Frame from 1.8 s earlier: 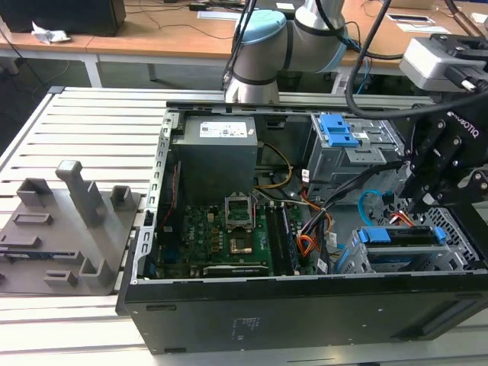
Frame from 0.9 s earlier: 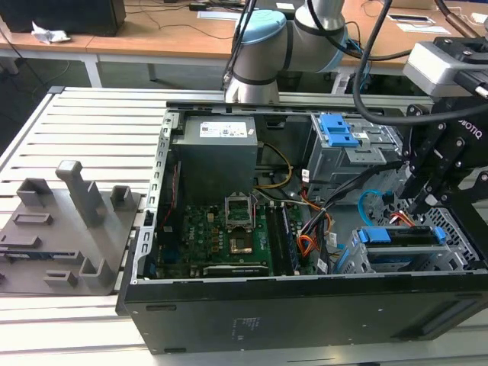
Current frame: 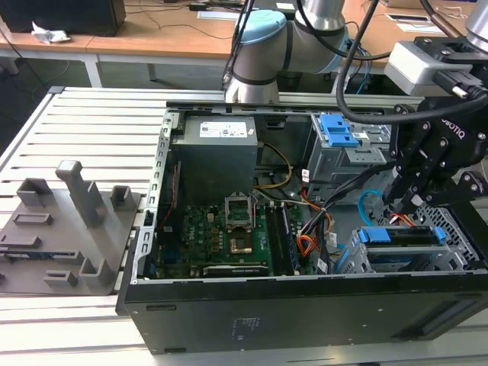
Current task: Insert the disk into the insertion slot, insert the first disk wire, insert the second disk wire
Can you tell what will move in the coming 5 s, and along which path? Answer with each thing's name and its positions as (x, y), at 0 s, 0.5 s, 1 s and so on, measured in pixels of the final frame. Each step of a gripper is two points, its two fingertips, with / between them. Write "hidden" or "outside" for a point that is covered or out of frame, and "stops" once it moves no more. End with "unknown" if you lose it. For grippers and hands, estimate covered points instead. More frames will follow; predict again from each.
gripper: (398, 198)/(407, 212) (395, 200)/(404, 214) (389, 193)/(397, 206) (379, 186)/(387, 197) (381, 193)/(390, 205) (383, 194)/(392, 205) (386, 198)/(389, 201) (386, 198)/(389, 201) (391, 199)/(393, 203) (395, 208)/(398, 212) (398, 216)/(401, 220)

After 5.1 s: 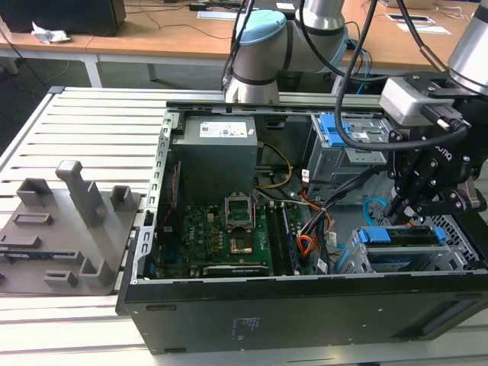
gripper: (398, 217)/(401, 221) (397, 218)/(399, 222) (401, 220)/(403, 224) (405, 222)/(407, 226) (404, 223)/(406, 227) (404, 225)/(406, 229) (405, 226)/(407, 231) (405, 228)/(407, 232) (405, 230)/(407, 234) (403, 232)/(405, 236) (406, 228)/(408, 232)

